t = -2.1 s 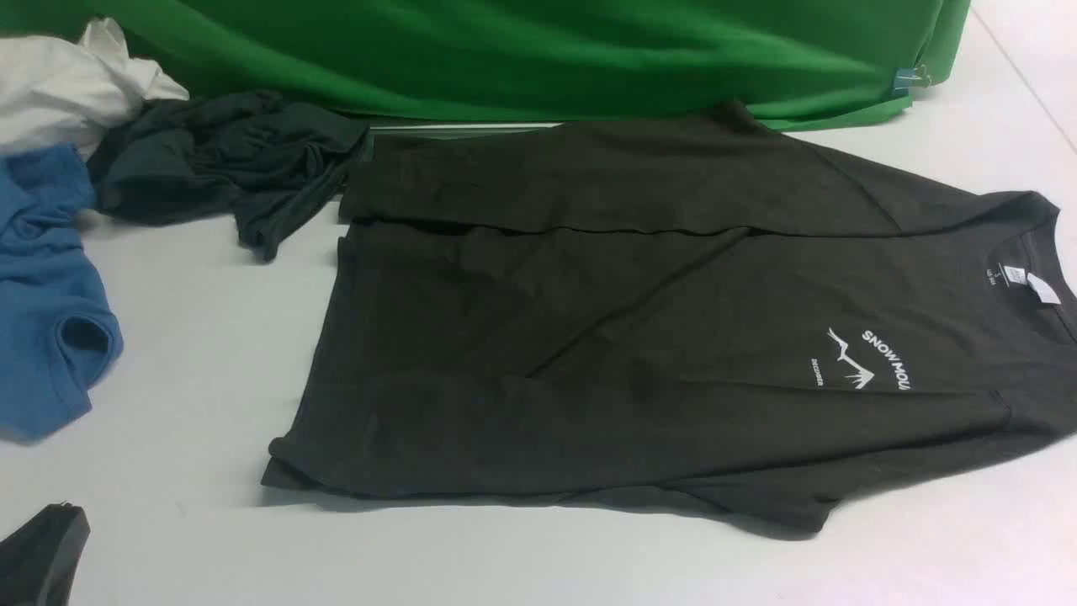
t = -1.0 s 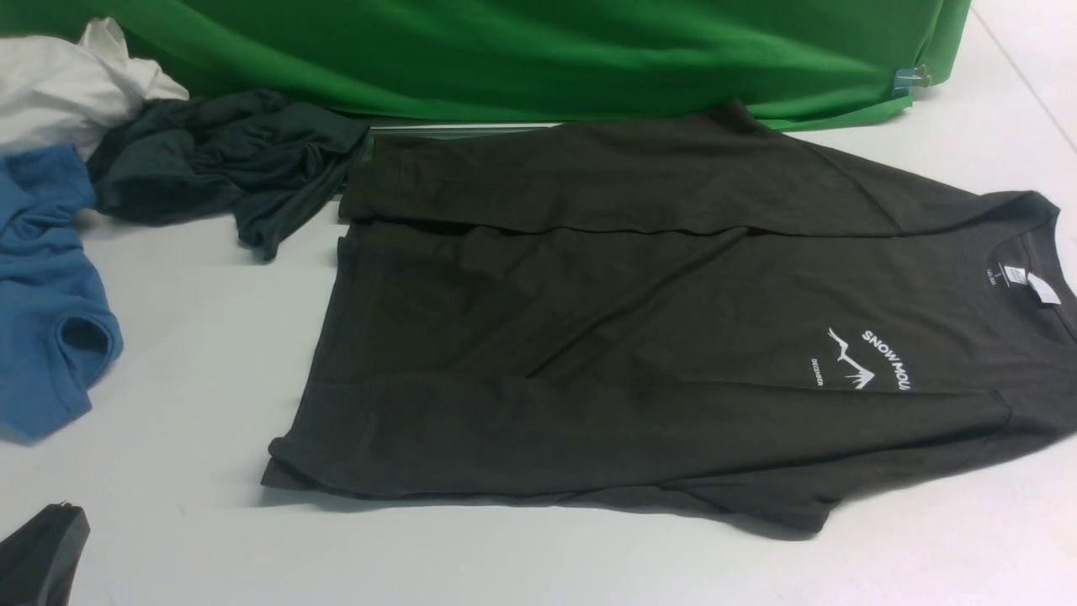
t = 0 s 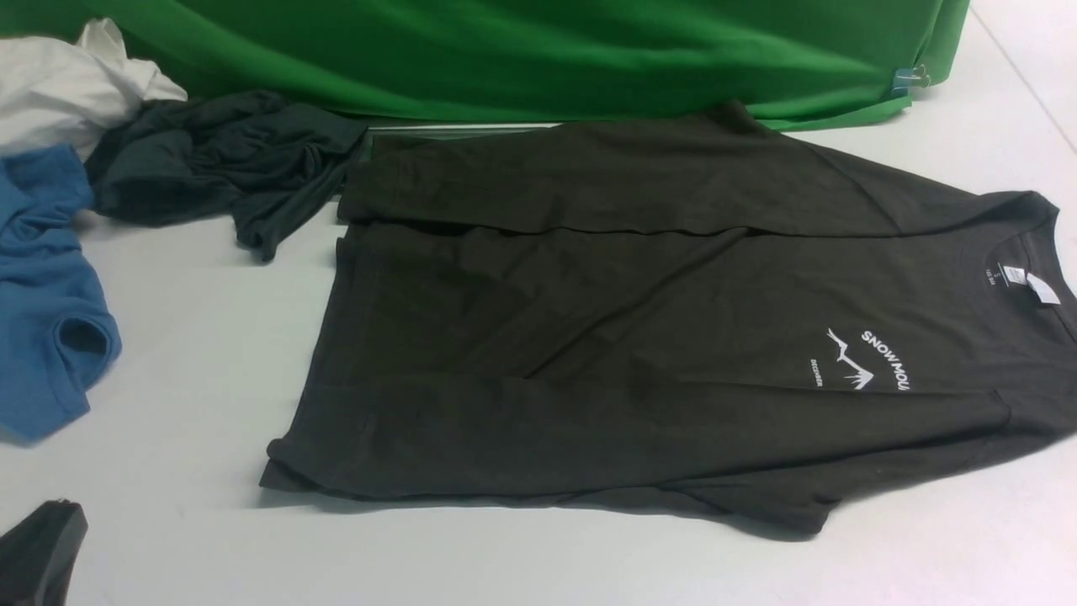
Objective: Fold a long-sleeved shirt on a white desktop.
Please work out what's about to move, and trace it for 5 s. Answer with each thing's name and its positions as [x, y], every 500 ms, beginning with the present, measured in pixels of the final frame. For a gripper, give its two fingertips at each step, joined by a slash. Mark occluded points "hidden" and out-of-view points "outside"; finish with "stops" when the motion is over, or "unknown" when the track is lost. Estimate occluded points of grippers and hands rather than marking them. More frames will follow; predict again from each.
robot's left gripper: [58, 522]/[61, 523] outside outside outside [87, 168]/[90, 168] [320, 263]/[323, 262] [325, 334]/[356, 362] [365, 377]/[392, 410] [374, 389]/[377, 394] [389, 265]/[392, 270] [416, 221]/[420, 226]
robot's right gripper: outside outside outside outside outside [1051, 237]/outside [1056, 208]/outside stops

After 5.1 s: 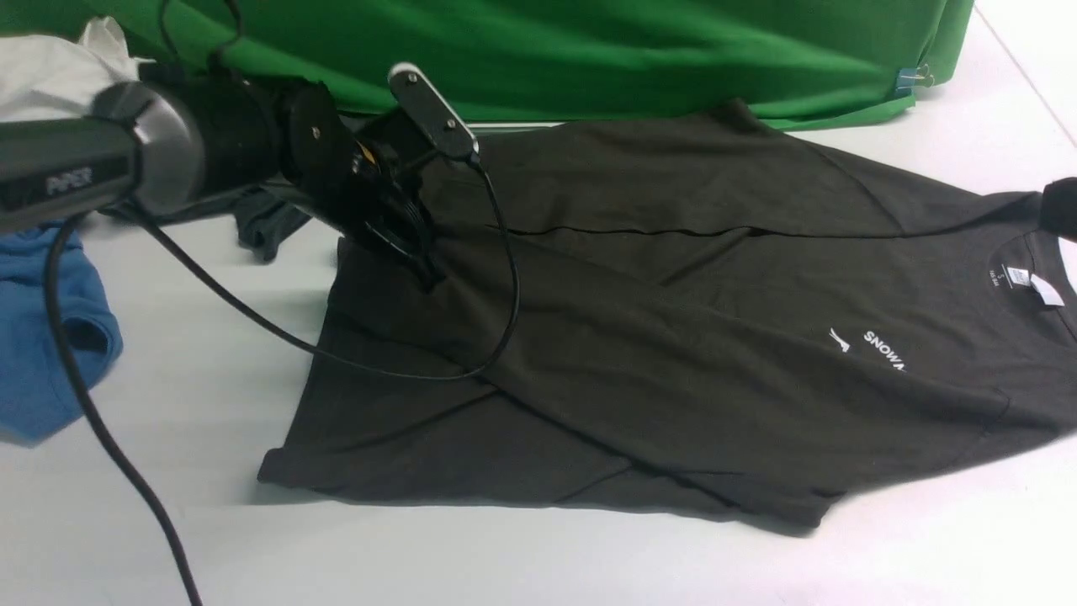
robot's left gripper: [419, 237]/[423, 243] [377, 212]/[433, 240] [320, 184]/[380, 156] [344, 217]/[393, 189] [359, 210]/[382, 197] [371, 205]/[374, 204] [355, 142]/[359, 140] [355, 196]/[359, 195] [343, 123]/[347, 122] [335, 267]/[343, 266] [250, 356]/[325, 351]
robot's right gripper: [1057, 204]/outside [1057, 204]/outside [1031, 199]/[1068, 199] [1008, 190]/[1043, 192] [1008, 190]/[1042, 191] [1006, 195]/[1041, 195] [1006, 195]/[1041, 195] [1005, 199]/[1040, 199] stops

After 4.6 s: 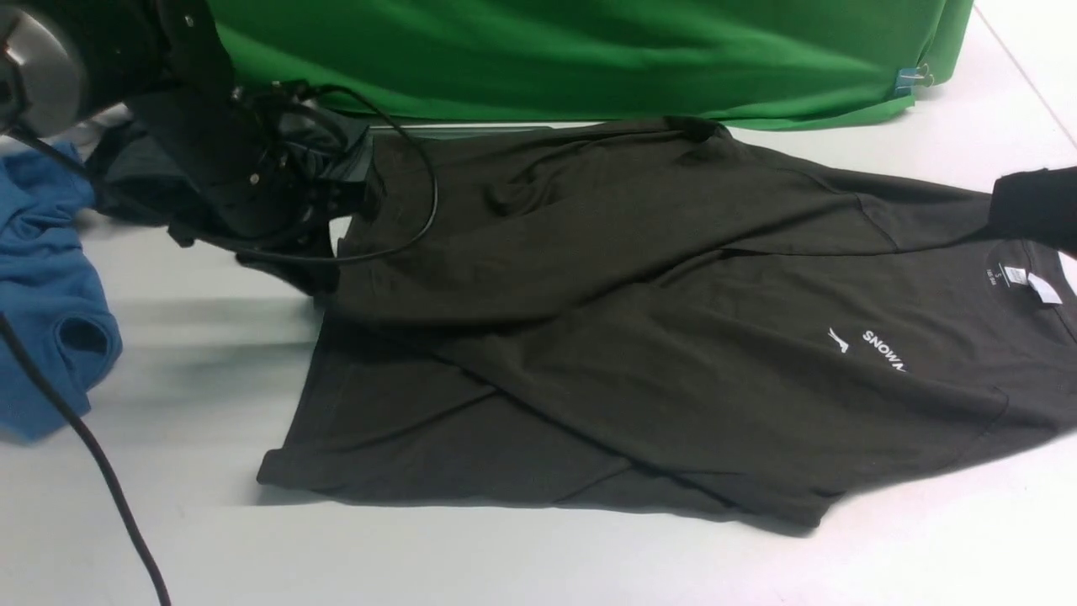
black long-sleeved shirt: [670, 327] [670, 327] [670, 327] [670, 327] [672, 327] [675, 339] [678, 368] [688, 356] [702, 324] [710, 313] [710, 313]
robot's left gripper: [319, 282]/[333, 281] [239, 408]/[322, 401] [286, 460]/[353, 445] [319, 459]/[324, 458] [321, 458]/[326, 458] [314, 456]/[318, 456] [251, 484]/[257, 484] [245, 363]/[251, 363] [316, 163]/[323, 163] [312, 194]/[380, 201] [179, 105]/[269, 106]
robot's right gripper: [1005, 200]/[1040, 200] [1005, 205]/[1039, 204] [930, 270]/[962, 249] [828, 503]/[847, 457] [780, 526]/[797, 482] [817, 514]/[820, 509] [890, 506]/[894, 501] [888, 362]/[890, 359] [823, 190]/[825, 188] [757, 226]/[786, 201] [968, 233]/[1019, 211]

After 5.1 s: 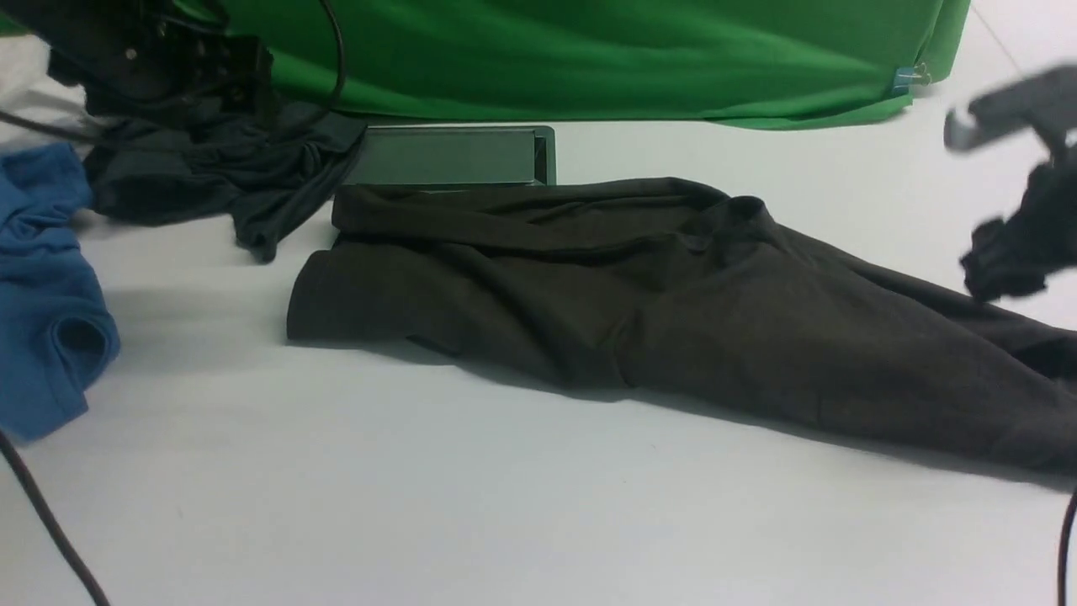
robot's left gripper: [186, 117]/[274, 119] [233, 137]/[312, 148] [239, 128]/[317, 136] [260, 169]/[331, 178] [339, 197]/[393, 193] [378, 190]/[381, 189] [371, 127]/[374, 126] [377, 148]/[379, 147] stops
robot's right gripper: [974, 285]/[1029, 264] [896, 356]/[939, 343] [930, 282]/[934, 280] [943, 284]/[958, 279] [919, 173]/[953, 161] [900, 166]/[934, 154] [858, 167]/[888, 156] [702, 220]/[726, 183] [667, 237]/[686, 197] [664, 168]/[665, 166] [659, 198]/[675, 172]

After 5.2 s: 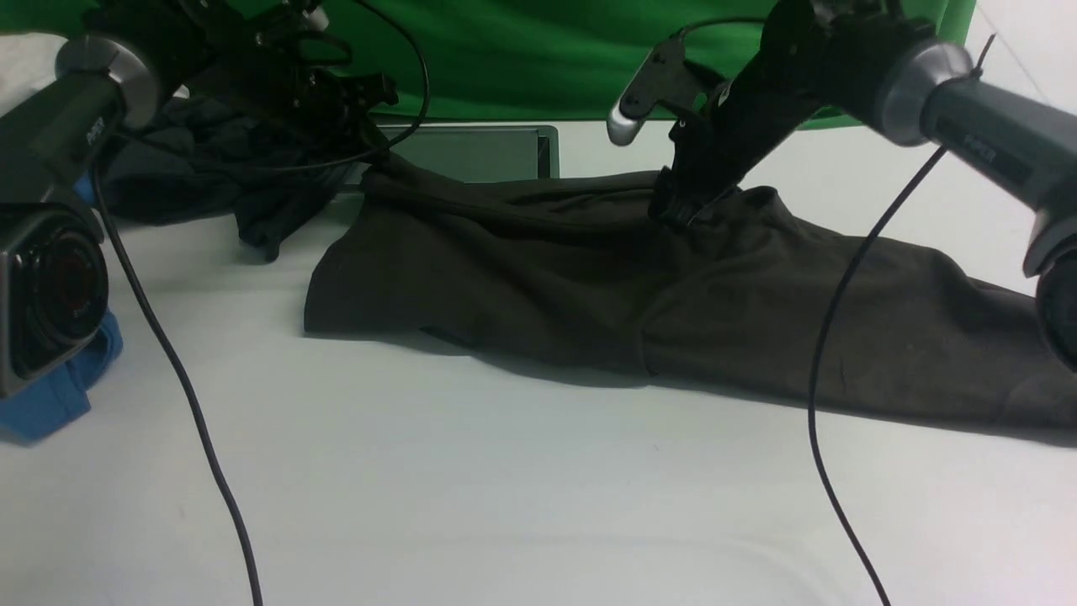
black long-sleeved shirt: [703, 296] [703, 296] [703, 294] [704, 291] [706, 288] [707, 286] [707, 286] [666, 290] [508, 296] [616, 261] [690, 291]
robot's left gripper: [381, 150]/[383, 149] [381, 150]/[383, 150] [381, 148]/[383, 147] [383, 136]/[386, 135] [358, 128]/[391, 116] [267, 219]/[330, 187] [353, 270]/[408, 240] [329, 284]/[340, 278] [167, 205]/[181, 199] [670, 69]/[686, 67] [887, 293]/[922, 304]
robot's right gripper: [655, 217]/[673, 187] [656, 237]/[666, 221] [664, 223]/[666, 221] [682, 145]/[684, 143] [680, 181]/[704, 158] [856, 56]/[897, 44] [789, 158]/[827, 144] [837, 48]/[881, 30] [913, 7]/outside [923, 2]/outside [922, 9]/outside

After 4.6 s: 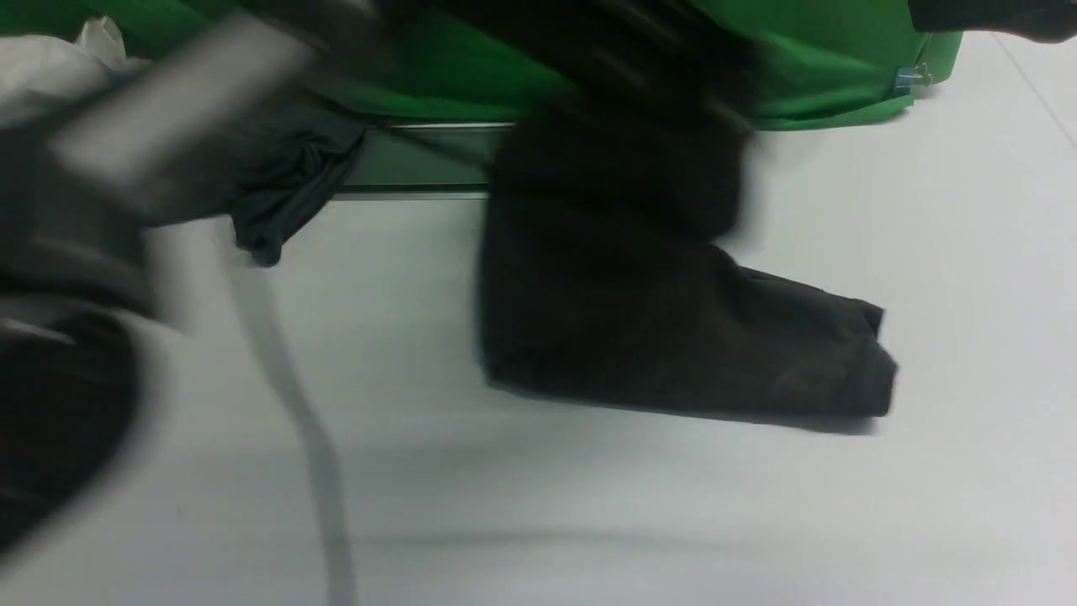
black long-sleeved shirt: [648, 274] [697, 294] [745, 314] [781, 328] [701, 323] [519, 309] [500, 316] stops
robot's left gripper: [758, 129]/[775, 129] [880, 271]/[926, 286] [534, 115]/[618, 119] [605, 293]/[663, 281] [588, 319]/[594, 318] [352, 327]/[358, 325] [340, 335]/[348, 334] [341, 334]/[348, 333] [281, 286]/[323, 282] [314, 104]/[377, 67] [158, 187]/[223, 212]
robot's right gripper: [923, 5]/outside [922, 10]/outside [915, 37]/[966, 16] [884, 162]/[932, 145] [817, 238]/[861, 235] [593, 311]/[630, 287] [491, 316]/[492, 315] [607, 140]/[617, 136] [679, 27]/[699, 20] outside outside

